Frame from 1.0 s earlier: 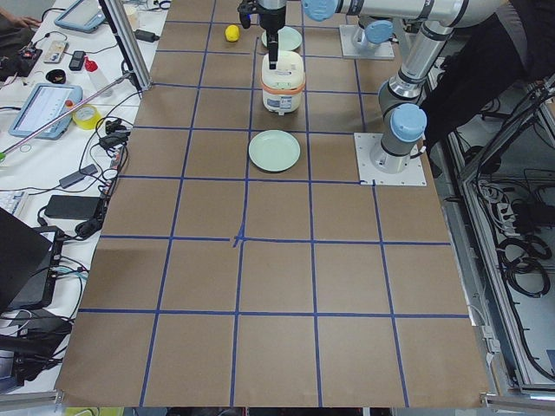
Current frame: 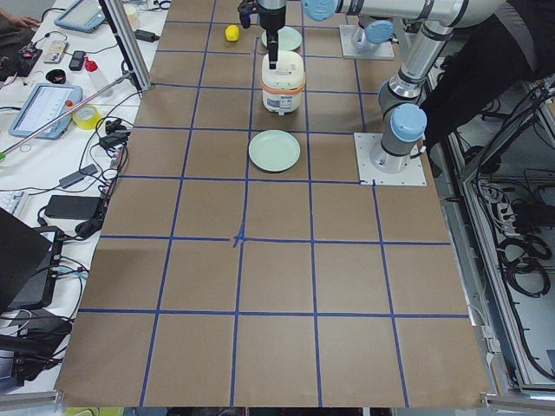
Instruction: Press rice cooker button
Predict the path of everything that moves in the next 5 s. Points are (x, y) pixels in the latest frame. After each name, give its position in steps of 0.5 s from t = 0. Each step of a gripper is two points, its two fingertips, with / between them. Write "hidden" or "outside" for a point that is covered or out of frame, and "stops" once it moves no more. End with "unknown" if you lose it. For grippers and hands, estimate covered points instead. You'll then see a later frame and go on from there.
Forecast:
right gripper: (272, 24)/(272, 23) (272, 24)/(272, 23) (273, 27)/(273, 25) (273, 29)/(273, 28) (273, 33)/(273, 31) (274, 37)/(274, 36) (276, 42)/(276, 41) (279, 47)/(279, 46) (283, 52)/(283, 50) stops

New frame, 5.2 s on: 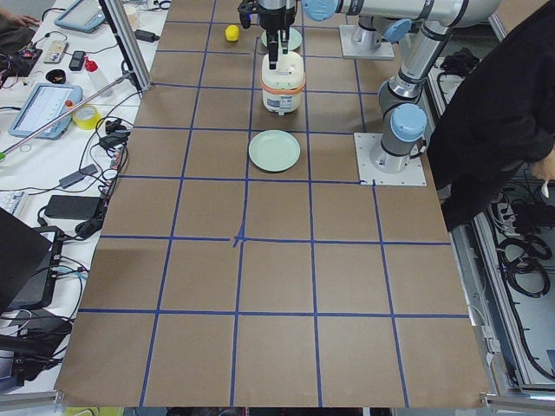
white rice cooker: (283, 82) (283, 82) (283, 81) (283, 77) (283, 71) stops
right gripper: (285, 54)/(285, 52) (285, 55)/(285, 53) (283, 53)/(283, 51) (279, 44)/(279, 43) (275, 37)/(275, 35) (273, 31)/(273, 30) (272, 27)/(272, 25) stops

